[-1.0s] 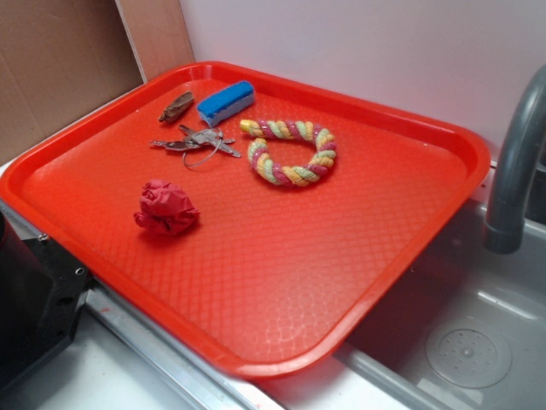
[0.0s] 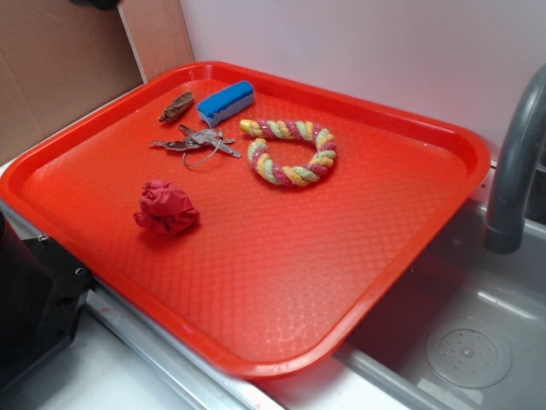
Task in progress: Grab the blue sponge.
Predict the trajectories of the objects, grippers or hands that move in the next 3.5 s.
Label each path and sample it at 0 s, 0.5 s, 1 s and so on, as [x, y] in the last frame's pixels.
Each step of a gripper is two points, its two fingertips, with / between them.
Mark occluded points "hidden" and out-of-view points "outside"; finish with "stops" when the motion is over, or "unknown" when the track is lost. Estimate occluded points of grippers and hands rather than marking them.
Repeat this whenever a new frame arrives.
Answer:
blue sponge: [226, 103] [226, 103] [226, 103] [226, 103] [227, 103] [227, 95] [216, 60] [197, 20]
robot's right gripper: outside/[107, 6] [147, 24]/[197, 33] [190, 52]/[239, 64] [202, 77]/[250, 91] [201, 92]/[246, 105] [224, 108]/[252, 115] [206, 67]/[237, 79] [178, 21]/[215, 29]

